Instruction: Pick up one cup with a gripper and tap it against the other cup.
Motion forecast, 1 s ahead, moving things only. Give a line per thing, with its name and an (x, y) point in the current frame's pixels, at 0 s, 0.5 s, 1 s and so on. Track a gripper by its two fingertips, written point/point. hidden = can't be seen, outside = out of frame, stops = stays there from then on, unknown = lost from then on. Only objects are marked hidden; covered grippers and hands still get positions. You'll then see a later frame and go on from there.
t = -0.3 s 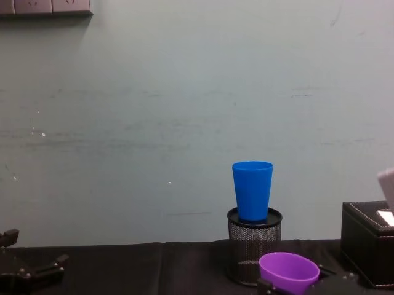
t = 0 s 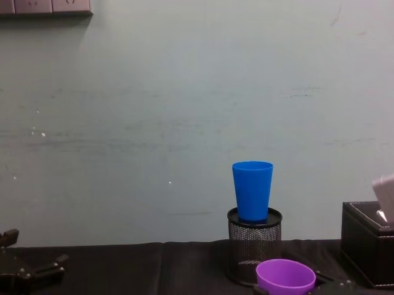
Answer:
robot's right gripper: (257, 294)/(290, 276) (263, 252)/(309, 232) (336, 217)/(389, 203)

